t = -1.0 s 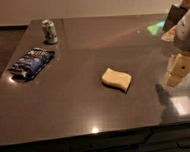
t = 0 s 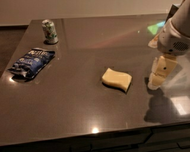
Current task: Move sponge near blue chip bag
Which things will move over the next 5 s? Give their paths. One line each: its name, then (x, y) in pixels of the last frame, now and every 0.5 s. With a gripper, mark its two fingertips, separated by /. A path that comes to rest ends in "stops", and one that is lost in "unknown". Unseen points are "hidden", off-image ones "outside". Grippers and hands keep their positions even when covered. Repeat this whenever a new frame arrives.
yellow sponge: (117, 80) (117, 80) (117, 80) (116, 79) (116, 78) (106, 73) (96, 67) (86, 62) (76, 61) (71, 61) (68, 59)
robot gripper: (152, 88)/(151, 78) (140, 91)/(141, 79) (128, 94)/(130, 81) (122, 93)/(124, 80) (118, 86)/(119, 80) (108, 79)/(109, 73) (98, 72)/(100, 66) (88, 67)/(90, 61) (78, 66)/(79, 60) (73, 65)/(74, 60) (70, 64)/(72, 58)

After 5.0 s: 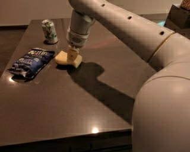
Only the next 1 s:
robot gripper: (70, 64)/(72, 58) (68, 64)/(69, 57) (66, 67)/(69, 56)

